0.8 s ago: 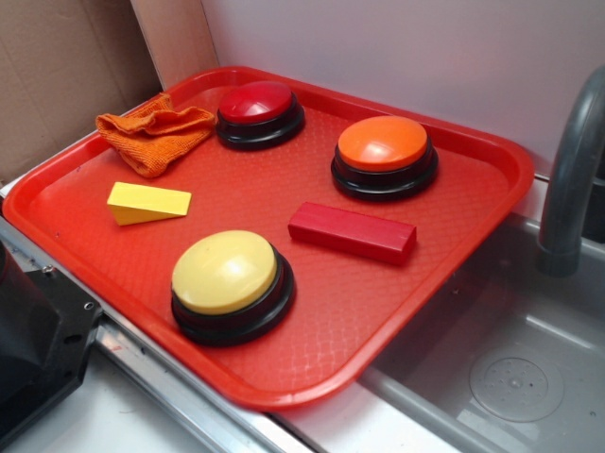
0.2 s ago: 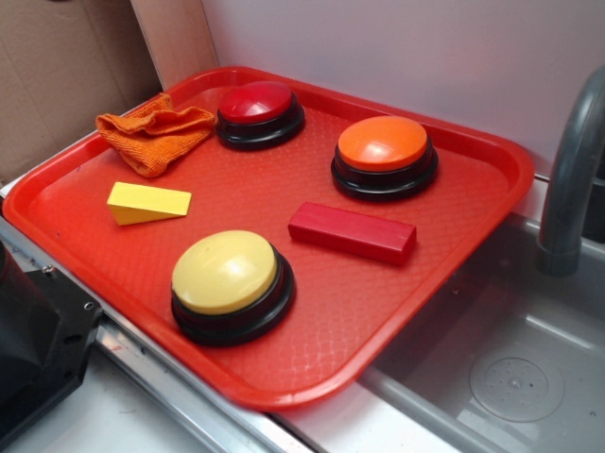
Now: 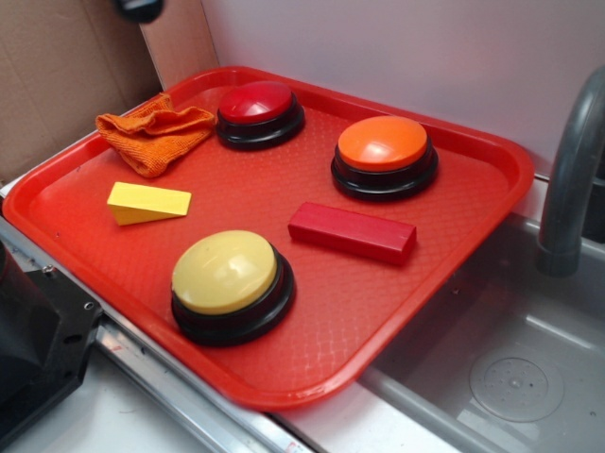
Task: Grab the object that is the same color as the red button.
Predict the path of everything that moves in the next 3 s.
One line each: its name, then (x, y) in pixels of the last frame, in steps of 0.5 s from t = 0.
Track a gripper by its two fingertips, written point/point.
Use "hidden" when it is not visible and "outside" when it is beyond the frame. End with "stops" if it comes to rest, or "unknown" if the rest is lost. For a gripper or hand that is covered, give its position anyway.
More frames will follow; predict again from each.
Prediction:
red rectangular block: (352, 232) (352, 232) (352, 232) (352, 232) (352, 232) (330, 206) (309, 179)
robot's right gripper: outside/(158, 15) (305, 83)/(285, 129) (364, 162)/(311, 210) (385, 210)/(342, 260) (393, 229)/(352, 276) (370, 222)/(344, 259) (283, 118)/(277, 159)

